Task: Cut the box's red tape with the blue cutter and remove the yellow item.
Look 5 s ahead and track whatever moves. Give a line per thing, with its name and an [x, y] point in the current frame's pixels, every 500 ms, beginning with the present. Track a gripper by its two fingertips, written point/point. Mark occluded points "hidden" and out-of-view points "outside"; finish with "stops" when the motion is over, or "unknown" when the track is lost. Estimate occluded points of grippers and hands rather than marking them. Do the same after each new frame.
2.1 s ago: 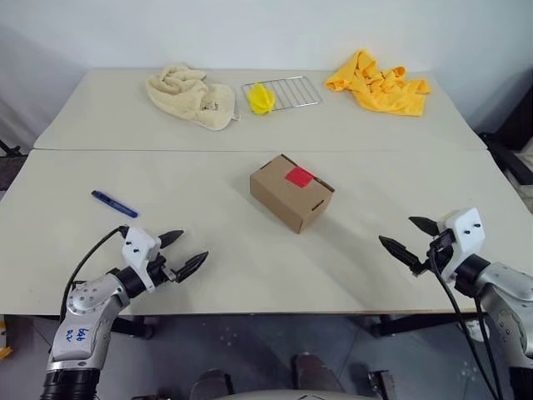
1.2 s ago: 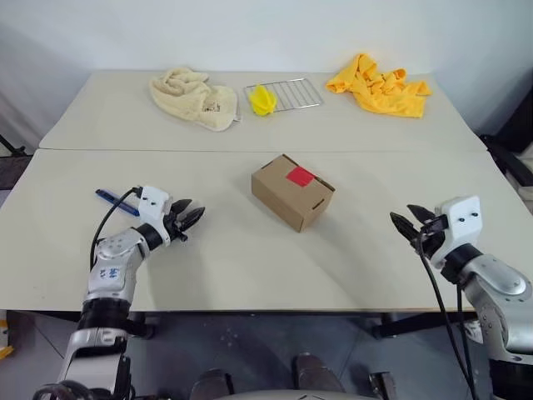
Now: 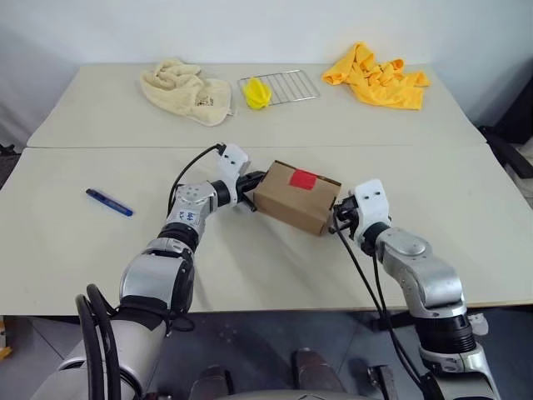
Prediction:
cardboard box with red tape: [297, 198] [307, 211] [309, 216] stops
left gripper: [265, 173]/[267, 174] [275, 182]/[277, 184] [275, 189]/[277, 191] [248, 175]/[258, 183] [181, 160]/[212, 163] [120, 177]/[164, 161] [107, 210]/[142, 183] [109, 212]/[134, 189] [108, 214]/[126, 196] [113, 208]/[118, 202] [121, 208]/[125, 205]
right gripper: [336, 205]/[334, 208] [346, 222]/[343, 224] [349, 229]/[346, 231] [395, 221]/[382, 229] [404, 183]/[383, 201] [359, 151]/[341, 179] [325, 149]/[315, 180] [326, 145]/[316, 176] [329, 144]/[318, 176] [331, 145]/[319, 175] [334, 144]/[321, 174]

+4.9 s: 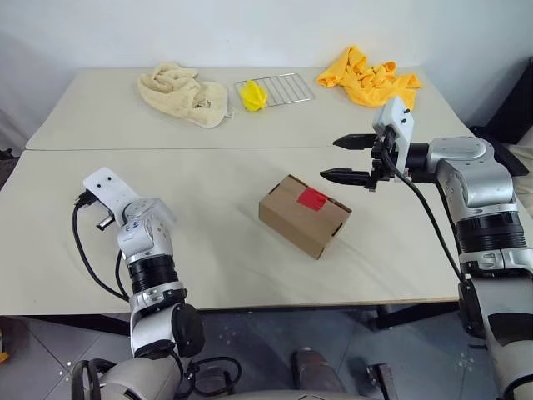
blue cutter: hidden [168, 199] [198, 262] [223, 274] [233, 273] [234, 273] [235, 272] [234, 272] [229, 256] [221, 229] [213, 202]
left gripper: [112, 208]/[117, 204] [154, 208]/[158, 210] [184, 262]/[184, 270] [210, 269]/[208, 278] [220, 267]/[219, 276] [222, 267]/[220, 276] [223, 266]/[222, 275] [223, 266]/[222, 275] [217, 251]/[216, 260] [209, 226]/[209, 234] [200, 202]/[201, 208]
right gripper: [332, 143]/[320, 173] [339, 146]/[324, 178] [322, 162]/[307, 199] [296, 216]/[287, 254] [269, 256]/[268, 269] [261, 266]/[261, 271] [252, 267]/[252, 273] [251, 267]/[251, 273] [258, 239]/[254, 246] [275, 191]/[265, 202] [292, 144]/[275, 158]

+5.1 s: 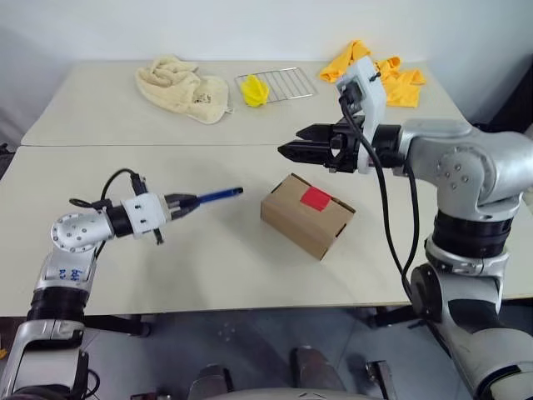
cardboard box with red tape: [306, 217] [304, 216] [300, 215] [298, 215] [299, 215] [306, 216] [312, 216] [317, 217] [321, 218] stops
blue cutter: [212, 197] [227, 169] [244, 161] [254, 155] [261, 153] [297, 158] [334, 162] [344, 168] [342, 171] [348, 174] [356, 180]
left gripper: [198, 197]/[200, 203] [213, 169]/[215, 177] [230, 161]/[233, 169] [238, 152]/[243, 164] [232, 145]/[242, 164] [255, 164]/[262, 176] [279, 182]/[282, 188] [293, 197]/[295, 200] [299, 199]/[300, 202] stops
right gripper: [296, 134]/[277, 149] [285, 133]/[268, 145] [268, 144]/[260, 151] [260, 149]/[259, 153] [279, 145]/[278, 150] [314, 151]/[313, 156] [349, 157]/[348, 162] [359, 163]/[358, 169] [357, 166]/[356, 171] [363, 170]/[362, 175] [370, 175]/[369, 180]

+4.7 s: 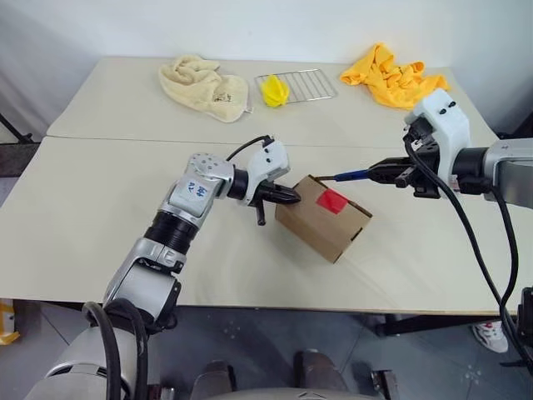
cardboard box with red tape: [323, 218] [323, 218] [328, 219] [332, 220] [336, 221] [336, 221] [336, 221] [336, 221] [333, 221] stops
blue cutter: [352, 175] [359, 183] [364, 186] [369, 188] [371, 191] [378, 199] [406, 188] [458, 156] [444, 223] [437, 241] [438, 242]
left gripper: [300, 197]/[301, 200] [302, 197]/[303, 200] [306, 197]/[307, 201] [309, 198]/[310, 201] [312, 198]/[313, 202] [313, 198]/[314, 201] [314, 197]/[315, 200] [315, 197]/[316, 200] [311, 198]/[312, 201] [311, 199]/[311, 202] [293, 172]/[295, 176]
right gripper: [367, 171]/[366, 176] [371, 178]/[371, 183] [378, 182]/[376, 187] [384, 187]/[382, 192] [387, 190]/[384, 195] [394, 196]/[391, 202] [424, 185]/[422, 191] [479, 158]/[476, 164] [457, 232]/[451, 236] [466, 235]/[430, 245] [419, 189]/[402, 199]

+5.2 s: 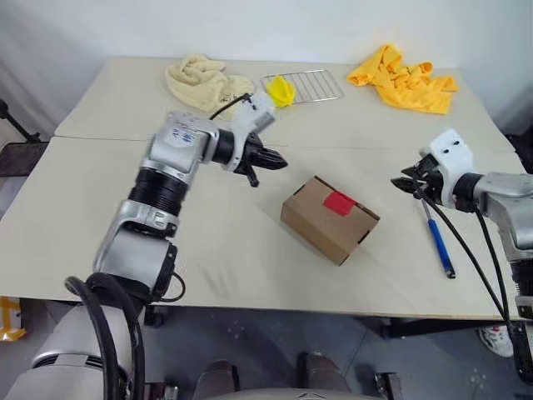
cardboard box with red tape: [330, 220] [326, 217] [321, 222] [317, 224] [316, 223] [320, 225] [324, 226] [331, 228] stops
left gripper: [286, 162]/[288, 165] [297, 226]/[299, 230] [292, 224]/[294, 228] [286, 216]/[287, 220] [279, 210]/[281, 213] [311, 195]/[312, 199] [324, 212]/[325, 217] [325, 214]/[325, 218] [323, 215]/[323, 219] [322, 217]/[322, 220] [319, 217]/[320, 221]
right gripper: [401, 171]/[391, 180] [371, 199]/[368, 203] [354, 225]/[353, 230] [353, 216]/[352, 221] [362, 191]/[361, 194] [389, 175]/[358, 199] [376, 203]/[351, 229] [386, 213]/[363, 238] [373, 223]/[359, 240] [361, 233]/[354, 241] [352, 233]/[350, 236]

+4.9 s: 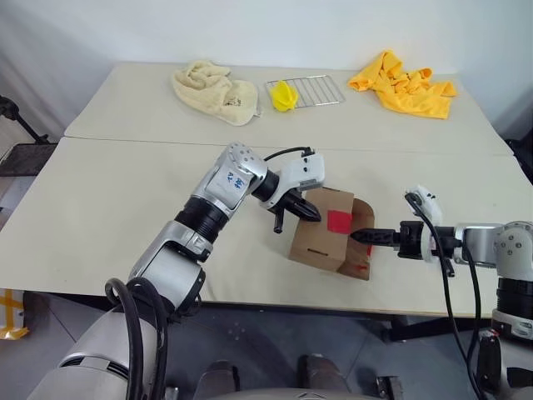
cardboard box with red tape: [331, 232] [327, 230] [328, 230] [327, 229] [326, 228] [325, 227] [329, 227] [341, 209] [345, 205] stops
blue cutter: [443, 246] [433, 238] [435, 239] [432, 237] [430, 236] [428, 234] [435, 237] [445, 243] [444, 242] [439, 239] [437, 237]
left gripper: [320, 217]/[321, 221] [316, 216]/[316, 220] [317, 216]/[317, 220] [316, 215]/[316, 219] [315, 215]/[315, 218] [314, 214]/[314, 217] [317, 214]/[317, 217] [304, 213]/[305, 217] [284, 208]/[285, 212] [264, 202]/[265, 205] [310, 188]/[311, 191]
right gripper: [351, 233]/[350, 237] [353, 230]/[351, 233] [356, 233]/[355, 237] [352, 232]/[350, 235] [347, 230]/[345, 234] [343, 229]/[341, 233] [348, 228]/[346, 231] [358, 195]/[357, 199] [364, 189]/[362, 193] [367, 191]/[366, 195] [360, 186]/[359, 190]

